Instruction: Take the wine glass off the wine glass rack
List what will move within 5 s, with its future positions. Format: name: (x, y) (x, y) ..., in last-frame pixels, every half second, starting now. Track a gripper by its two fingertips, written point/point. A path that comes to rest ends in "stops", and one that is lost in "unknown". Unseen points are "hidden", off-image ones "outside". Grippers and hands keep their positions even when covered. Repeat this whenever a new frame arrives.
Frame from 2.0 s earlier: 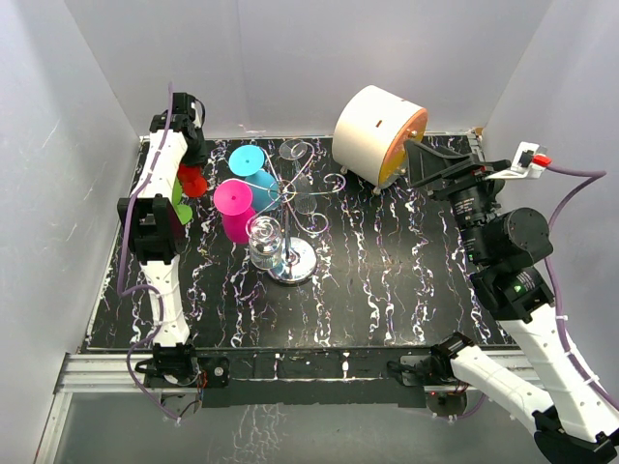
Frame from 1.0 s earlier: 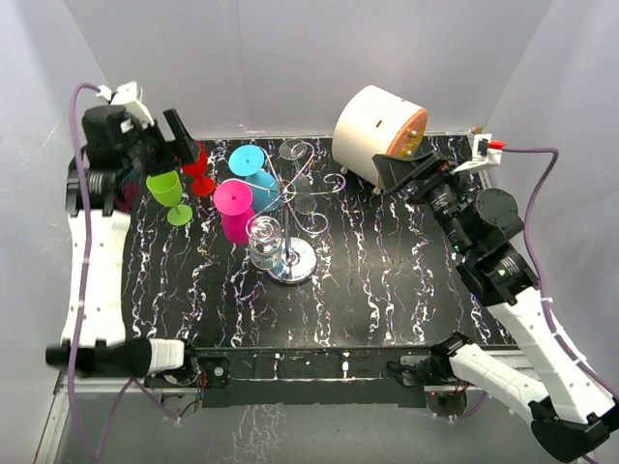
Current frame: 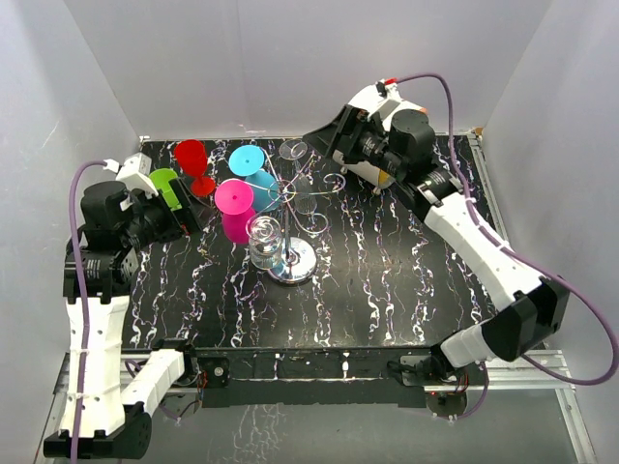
pink wine glass: (235, 211) (235, 211) (235, 211) (236, 211) (235, 209) (228, 207) (229, 201) (232, 196) (236, 197) (239, 207) (229, 219)
robot's left gripper: (181, 219)/(213, 209) (186, 209)/(216, 198) (212, 201)/(224, 189) (222, 204)/(227, 198) (225, 202)/(227, 200) (225, 194)/(225, 193) (223, 188)/(223, 187) (220, 180)/(221, 179) (230, 187)/(230, 186) (234, 199)/(234, 198) (231, 210)/(231, 209)
robot's right gripper: (305, 136)/(327, 139) (297, 135)/(317, 136) (316, 137)/(338, 136) (319, 142)/(341, 140) (320, 142)/(343, 140) stops

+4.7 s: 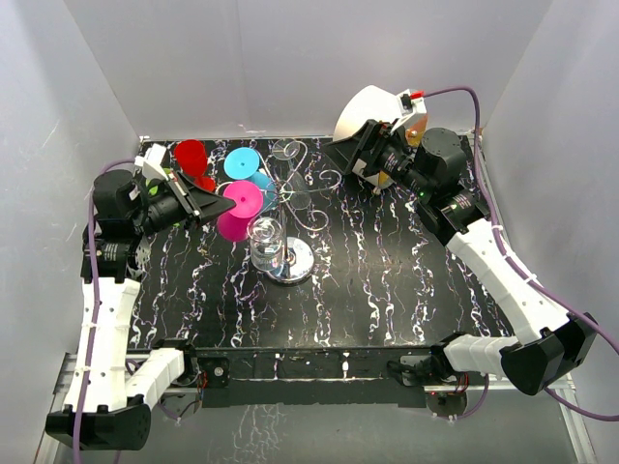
pink wine glass: (239, 210) (223, 224) (205, 223) (195, 130) (237, 115) (250, 131) (263, 133) (277, 134) (334, 106) (443, 149) (436, 191)
robot's left gripper: (234, 202)/(234, 201) (222, 216)/(223, 216) (205, 216)/(206, 215) (180, 140)/(180, 140) (208, 123)/(207, 122) (202, 147)/(201, 147) (208, 145)/(207, 145) (216, 147)/(208, 146) (236, 164)/(211, 156) (212, 158)/(219, 153) (185, 182)/(212, 173)
robot's right gripper: (322, 145)/(345, 143) (323, 145)/(346, 142) (330, 144)/(355, 140) (331, 144)/(352, 139) (318, 140)/(315, 131) (312, 137)/(301, 129) (307, 133)/(296, 131) (318, 132)/(317, 131) (355, 114)/(354, 113) (455, 147)/(457, 148) (413, 191)/(415, 191)

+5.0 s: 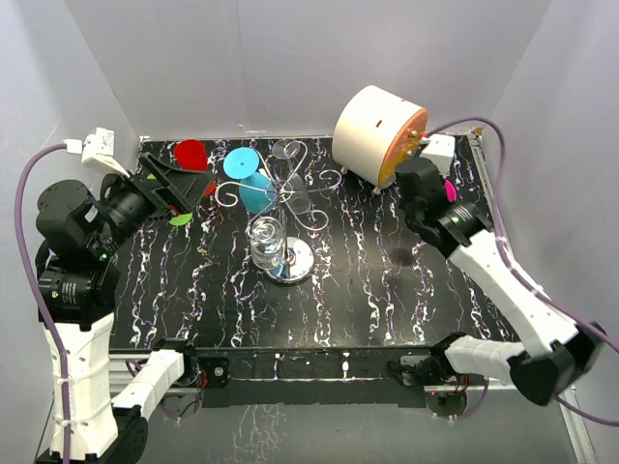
pink wine glass: (436, 190) (433, 201) (432, 206) (431, 202) stops
robot's left gripper: (186, 180)/(213, 172) (180, 191)/(209, 182) (181, 195)/(210, 184) (181, 196)/(210, 184) (202, 180)/(228, 163) (219, 176)/(235, 157) (228, 172)/(232, 157) (232, 169)/(233, 160) (233, 167)/(233, 164) (233, 160)/(233, 159) (233, 155)/(233, 154)
robot's right gripper: (417, 190)/(418, 191) (431, 188)/(432, 189) (428, 186)/(429, 187) (416, 161)/(444, 172) (379, 163)/(406, 168) (365, 171)/(399, 165) stops

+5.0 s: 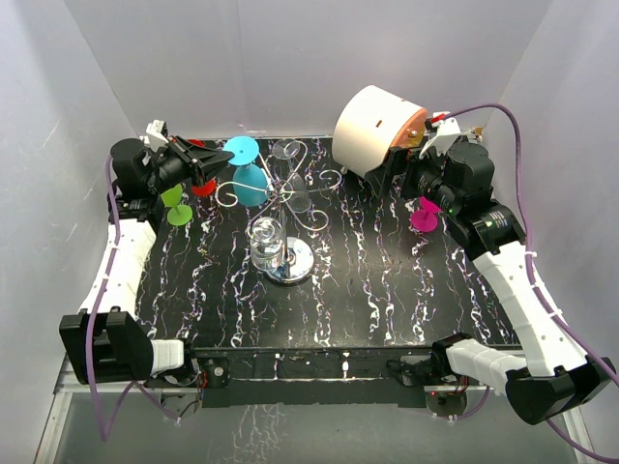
blue wine glass: (247, 172) (248, 165) (249, 164) (259, 172) (250, 183) (197, 174) (213, 104) (246, 124) (263, 136) (280, 144) (337, 143)
robot's left gripper: (233, 155)/(233, 154) (233, 148)/(233, 147) (238, 149)/(238, 148) (247, 155)/(247, 154) (242, 170)/(242, 169) (195, 161)/(196, 160) (196, 107)/(196, 107) (207, 128)/(206, 128) (207, 150)/(206, 150) (210, 150)/(207, 150) (234, 159)/(208, 153)
robot's right gripper: (367, 173)/(401, 167) (367, 173)/(401, 167) (367, 172)/(402, 167) (368, 171)/(403, 166) (367, 170)/(402, 165) (368, 170)/(402, 164) (355, 160)/(382, 153) (340, 139)/(338, 135) (299, 148)/(285, 143) (306, 146)/(304, 145) (326, 144)/(326, 143)

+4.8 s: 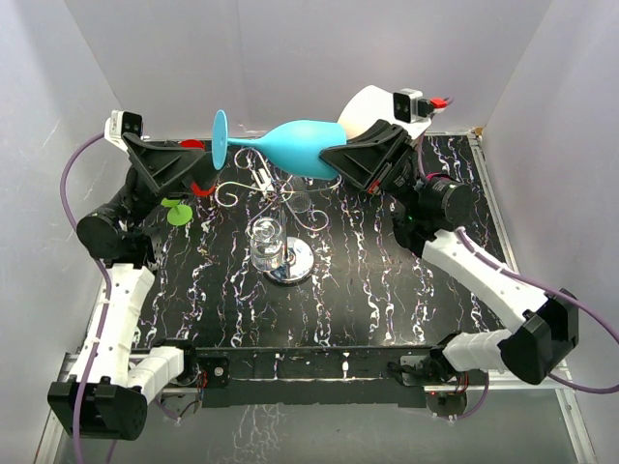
blue wine glass: (289, 147) (405, 137) (428, 173) (420, 223) (443, 238) (458, 232) (457, 227) stops
robot's left gripper: (228, 153)/(205, 148) (234, 163)/(221, 157) (215, 163)/(227, 162) (206, 172)/(224, 171) (202, 174)/(223, 174) (203, 173)/(224, 174) (203, 176)/(225, 179) (203, 177)/(225, 180) (205, 179)/(225, 176) (210, 198)/(229, 195) (184, 218)/(214, 213)
robot's right gripper: (320, 149)/(319, 148) (395, 124)/(396, 124) (421, 189)/(423, 189) (384, 226)/(385, 225) (442, 225)/(444, 226) (447, 211)/(448, 212) (452, 210)/(454, 211) (449, 210)/(459, 218) (449, 190)/(472, 208) (421, 159)/(446, 176) (333, 173)/(357, 164)

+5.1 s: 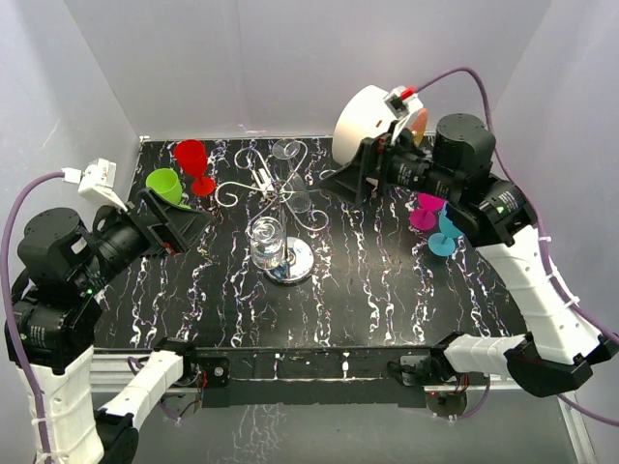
clear ribbed wine glass: (267, 244) (266, 245) (265, 247) (265, 247) (267, 245) (268, 243) (267, 243) (266, 244) (261, 245) (257, 242) (256, 232)
robot's right gripper: (318, 183)/(343, 166) (268, 237)/(292, 207) (252, 254)/(277, 221) (251, 253)/(277, 219) (253, 250)/(276, 219) (253, 244)/(273, 218) (256, 239)/(271, 219) (254, 240)/(269, 221) (250, 240)/(264, 220) (242, 238)/(257, 219) (241, 231)/(257, 213)

